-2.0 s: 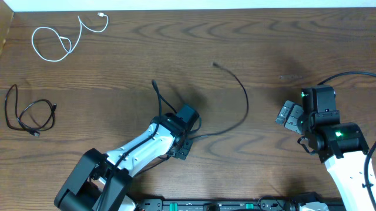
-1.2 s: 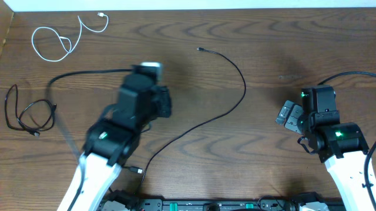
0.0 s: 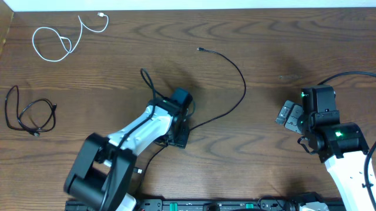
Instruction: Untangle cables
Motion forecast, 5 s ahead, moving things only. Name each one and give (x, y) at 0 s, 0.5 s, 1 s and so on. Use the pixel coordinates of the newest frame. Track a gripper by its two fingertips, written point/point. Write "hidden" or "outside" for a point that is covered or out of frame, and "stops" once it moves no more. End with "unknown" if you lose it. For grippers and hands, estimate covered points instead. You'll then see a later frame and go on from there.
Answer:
long black cable: (182, 128) (183, 125) (189, 115) (171, 106) (152, 97) (112, 90) (110, 95) (118, 103) (127, 99) (150, 94) (168, 99)
robot's left gripper: (167, 140)/(182, 144) (174, 142)/(175, 142) (180, 121)/(181, 121) (170, 95)/(171, 95) (139, 74)/(141, 74) (81, 67)/(82, 66) (84, 77)/(85, 76) (94, 83)/(95, 83) (108, 70)/(109, 69) (139, 72)/(140, 72) (151, 74)/(152, 75)

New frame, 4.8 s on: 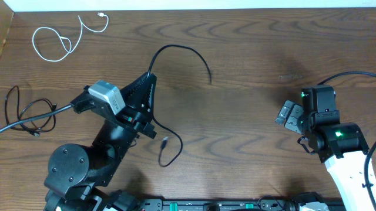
long black cable: (173, 104) (159, 93) (150, 100) (148, 107) (150, 100) (147, 94) (154, 77) (159, 77) stops
robot's left gripper: (152, 75)/(153, 75) (139, 70)/(140, 70) (127, 75)/(128, 75) (139, 76)/(140, 76) (165, 78)/(166, 79) (173, 80)/(173, 81) (179, 50)/(179, 51) (171, 61)/(173, 66) (160, 69)/(182, 78) (141, 64)/(172, 64) (111, 107)/(137, 95)

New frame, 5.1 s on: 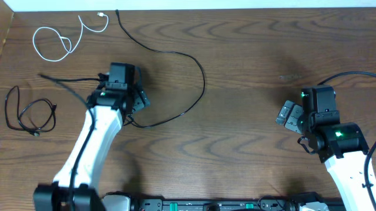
long black cable: (160, 79) (160, 79) (161, 78) (161, 71) (158, 58) (152, 44) (150, 43) (151, 51) (152, 59) stops
robot's left gripper: (113, 110)/(138, 99) (114, 118)/(127, 109) (118, 117)/(128, 111) (122, 97)/(123, 96) (118, 34)/(119, 34) (110, 3)/(111, 3) (107, 23)/(120, 21) (106, 19)/(129, 17) (168, 72)/(187, 74) (175, 84)/(192, 91) (178, 92)/(183, 94)

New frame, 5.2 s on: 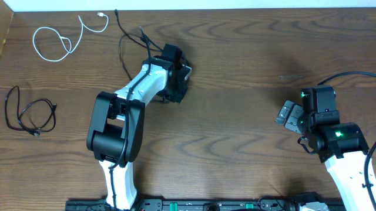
long black cable: (152, 60) (147, 71) (144, 77) (144, 77) (144, 77) (143, 78) (136, 83) (124, 88) (110, 92) (97, 97) (97, 97)
robot's left gripper: (175, 98)/(176, 98) (158, 123)/(159, 123) (122, 124)/(123, 124) (136, 89)/(151, 83) (164, 88)/(179, 86) (171, 95)/(178, 95) (164, 109)/(165, 109) (133, 116)/(133, 115) (111, 118)/(117, 117) (97, 95)/(118, 86) (107, 82)/(125, 70)

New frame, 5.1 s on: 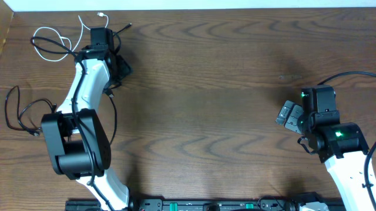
long black cable: (97, 97) (97, 97) (97, 93) (98, 84) (99, 81) stops
robot's left gripper: (106, 83)/(123, 71) (87, 88)/(98, 72) (95, 81)/(96, 81) (103, 63)/(103, 63) (98, 66)/(111, 62) (103, 54)/(119, 45) (132, 88)/(146, 80) (116, 99)/(137, 97) (114, 125)/(140, 125) (141, 125)/(167, 137) (117, 131)/(149, 140)
robot's right gripper: (284, 110)/(316, 123) (284, 110)/(316, 123) (284, 110)/(316, 123) (284, 110)/(316, 123) (284, 110)/(316, 123) (284, 110)/(316, 123) (284, 110)/(316, 123) (284, 110)/(316, 123) (284, 104)/(315, 117) (275, 108)/(305, 120) (281, 114)/(312, 123)

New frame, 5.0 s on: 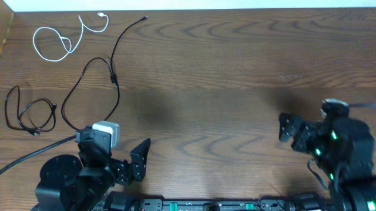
robot's right gripper: (281, 114)/(312, 123) (290, 140)/(323, 146) (290, 141)/(323, 146) (290, 141)/(324, 146) (300, 137)/(337, 142) (293, 127)/(328, 129) (284, 118)/(319, 117) (281, 115)/(314, 113) (279, 118)/(311, 117) (278, 119)/(312, 116) (280, 119)/(314, 116)

